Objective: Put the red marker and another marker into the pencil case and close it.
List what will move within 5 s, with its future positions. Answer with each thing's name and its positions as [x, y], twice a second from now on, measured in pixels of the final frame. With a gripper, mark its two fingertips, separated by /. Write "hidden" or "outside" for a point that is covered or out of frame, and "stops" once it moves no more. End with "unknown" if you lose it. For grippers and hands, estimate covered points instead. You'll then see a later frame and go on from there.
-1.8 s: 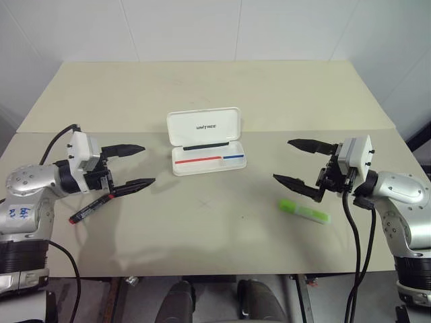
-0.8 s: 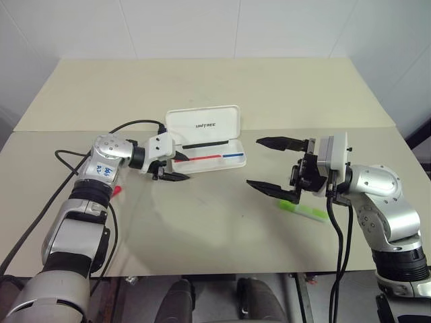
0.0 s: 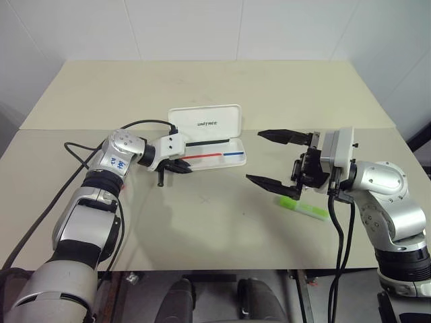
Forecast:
white pencil case: [206, 138] [210, 150] [215, 169] [217, 177] stops
black marker with red cap: [96, 205] hidden hidden [96, 205] hidden [96, 205] [96, 205] [94, 205] [111, 196] [166, 181] [205, 176]
left gripper: [190, 166]/[193, 171] [191, 178]/[193, 184] [193, 198]/[195, 204] [204, 203]/[204, 217] [195, 192]/[197, 220] [128, 184]/[138, 214] [83, 193]/[98, 218] [79, 206]/[88, 219] [99, 199]/[104, 207] [155, 181]/[158, 191] [194, 174]/[196, 183]
right gripper: [257, 133]/[246, 176] [259, 136]/[248, 176] [270, 150]/[261, 189] [273, 156]/[265, 194] [266, 154]/[260, 194] [246, 150]/[246, 195] [234, 147]/[237, 195] [238, 144]/[238, 191] [243, 143]/[242, 188] [258, 150]/[253, 189] [273, 153]/[262, 190]

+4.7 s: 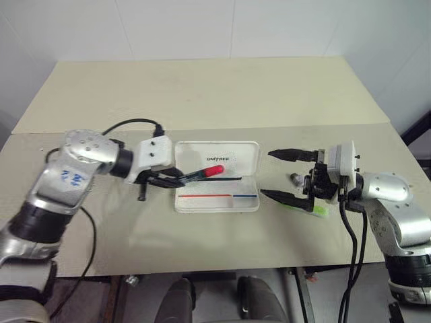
black marker with red cap: [194, 176] [212, 176] [215, 185] stops
green highlighter: [304, 210] [304, 210] [304, 210] [304, 210] [304, 210] [304, 206] [258, 191] [203, 199] [201, 201] stops
left gripper: [183, 174]/[185, 184] [201, 174]/[203, 182] [213, 168]/[212, 198] [203, 168]/[201, 202] [152, 172]/[150, 211] [143, 164]/[144, 203] [134, 164]/[137, 202] [133, 170]/[135, 208] [133, 172]/[136, 209] [134, 169]/[138, 207] [140, 165]/[144, 203]
right gripper: [267, 153]/[260, 190] [276, 153]/[264, 190] [278, 151]/[264, 188] [285, 170]/[277, 203] [300, 190]/[294, 216] [302, 198]/[299, 211] [253, 182]/[252, 197] [199, 189]/[199, 205] [196, 192]/[197, 207] [193, 185]/[195, 206] [215, 159]/[212, 188]

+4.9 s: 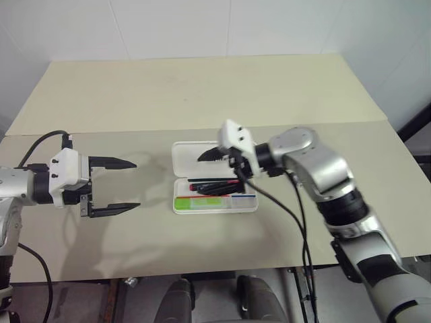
small grey eraser: [299, 181] [299, 181] [293, 180] [285, 184] [256, 194] [243, 200] stops
left gripper: [137, 166]/[141, 204] [155, 162]/[157, 198] [169, 157]/[168, 194] [171, 157]/[171, 195] [170, 159]/[171, 196] [170, 159]/[171, 196] [170, 157]/[171, 195] [164, 151]/[166, 189] [145, 157]/[151, 186] [152, 153]/[153, 155] [174, 155]/[174, 158]
right gripper: [197, 160]/[197, 192] [285, 152]/[269, 172] [294, 166]/[283, 182] [286, 175]/[281, 185] [255, 188]/[253, 198] [241, 192]/[242, 204] [232, 175]/[236, 200] [242, 149]/[245, 184] [269, 137]/[267, 174] [267, 136]/[264, 174] [266, 137]/[262, 175]

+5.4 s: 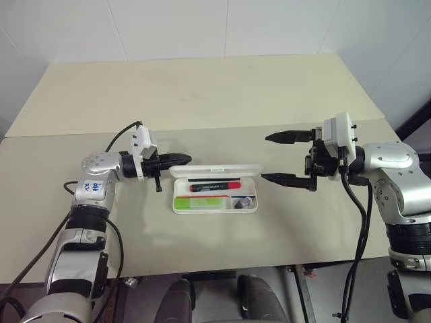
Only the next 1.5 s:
left gripper: [191, 157]/[191, 160] [186, 162]/[188, 170] [172, 157]/[177, 172] [156, 153]/[165, 180]
right gripper: [265, 139]/[261, 175] [267, 140]/[262, 176] [269, 142]/[264, 177] [272, 145]/[267, 179]

